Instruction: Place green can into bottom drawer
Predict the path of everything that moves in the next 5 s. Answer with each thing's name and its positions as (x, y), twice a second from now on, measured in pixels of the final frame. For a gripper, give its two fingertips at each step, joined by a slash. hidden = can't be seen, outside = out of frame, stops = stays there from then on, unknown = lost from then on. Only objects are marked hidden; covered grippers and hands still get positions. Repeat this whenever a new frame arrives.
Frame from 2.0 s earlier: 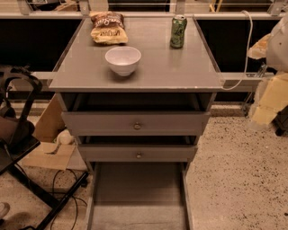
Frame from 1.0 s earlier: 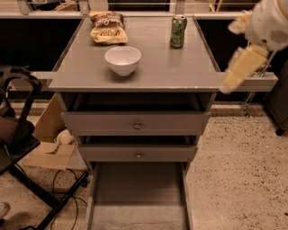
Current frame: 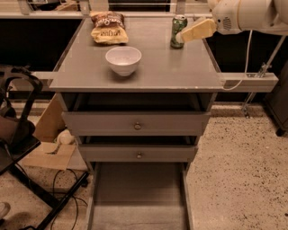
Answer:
green can: (178, 31) (178, 31) (178, 31) (178, 31) (178, 31) (178, 31) (178, 31) (178, 31) (176, 31) (192, 19) (216, 11)
robot gripper: (178, 39)/(205, 2) (183, 34)/(213, 8) (179, 32)/(205, 11) (176, 30)/(196, 15) (171, 30)/(190, 16) (167, 30)/(184, 17) (162, 30)/(178, 18) (166, 29)/(174, 22) (167, 28)/(172, 23) (184, 18)/(188, 13) (207, 11)/(211, 5)

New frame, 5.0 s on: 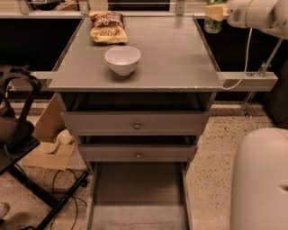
green can: (216, 11) (262, 14) (285, 32) (284, 50) (284, 49) (279, 74) (269, 119) (253, 150) (235, 153) (208, 159) (181, 169)
robot gripper: (207, 11)/(211, 5) (252, 12)/(255, 6) (278, 29)/(282, 20) (276, 49)/(282, 37) (276, 48)/(282, 36) (269, 75)/(279, 61) (256, 124)/(273, 109) (242, 153)/(263, 137) (225, 157)/(243, 140) (198, 164)/(212, 146) (171, 174)/(183, 157)

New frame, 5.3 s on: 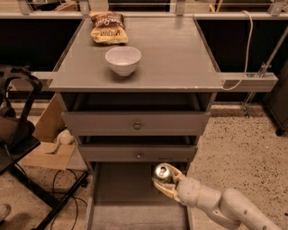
green can: (162, 176) (157, 175) (143, 180) (125, 190) (119, 195) (118, 198) (117, 201) (116, 205) (115, 206) stops
robot gripper: (153, 181)/(163, 164) (149, 181)/(159, 164) (136, 186)/(145, 171) (119, 196)/(126, 180) (113, 201)/(120, 186) (113, 205)/(119, 190) (112, 209)/(117, 192) (112, 215)/(116, 193) (113, 220)/(117, 189) (117, 220)/(123, 183) (126, 211)/(133, 174)

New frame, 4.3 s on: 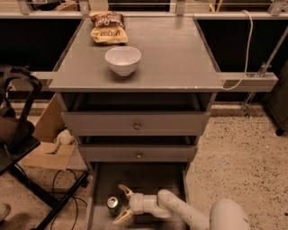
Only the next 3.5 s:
robot gripper: (114, 223)/(120, 186) (123, 214)/(130, 177) (124, 212)/(133, 173) (120, 213)/(132, 171) (119, 214)/(131, 171) (134, 206)/(144, 161) (158, 196)/(161, 147) (176, 188)/(174, 137)

